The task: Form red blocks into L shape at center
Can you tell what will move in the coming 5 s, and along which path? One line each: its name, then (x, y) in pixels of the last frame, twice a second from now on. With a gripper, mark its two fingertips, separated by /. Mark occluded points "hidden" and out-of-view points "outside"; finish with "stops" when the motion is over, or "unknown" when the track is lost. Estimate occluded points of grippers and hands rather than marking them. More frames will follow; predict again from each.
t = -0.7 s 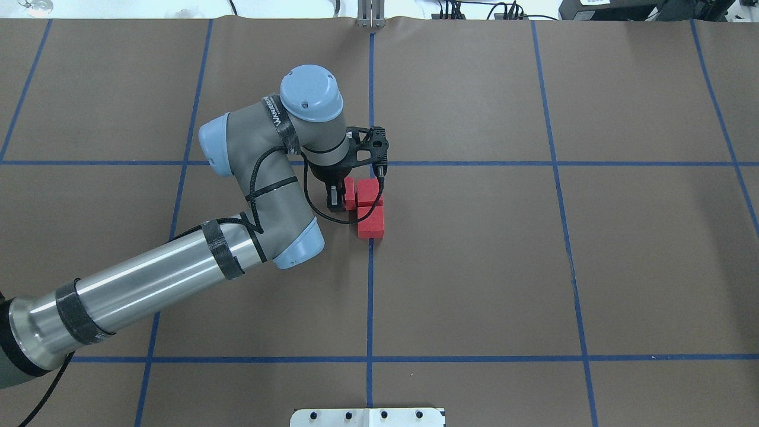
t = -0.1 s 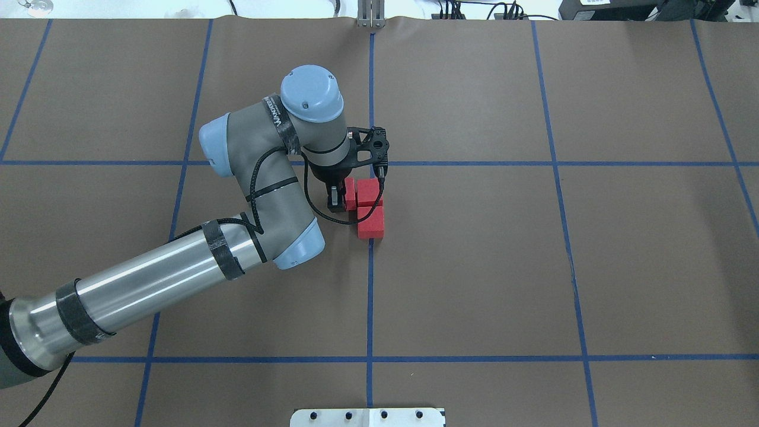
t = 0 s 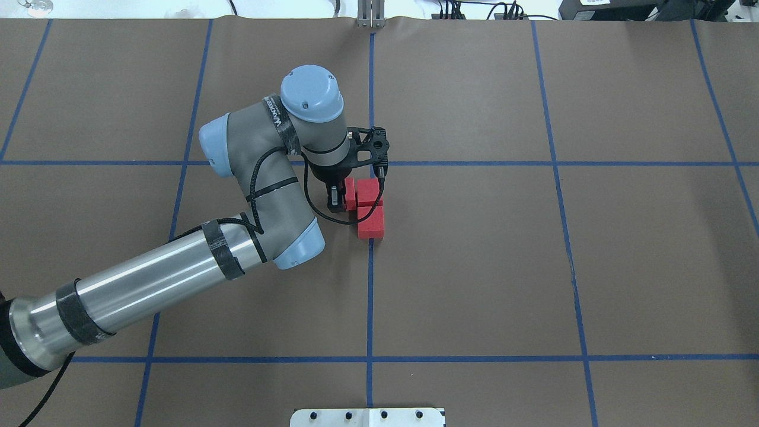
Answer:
robot's left gripper: (342, 184)/(342, 207) (342, 185)/(342, 207) (343, 186)/(343, 208) (342, 186)/(343, 208) (342, 184)/(342, 210) (344, 176)/(345, 214) (316, 146)/(318, 184) (159, 95)/(171, 127) outside outside outside

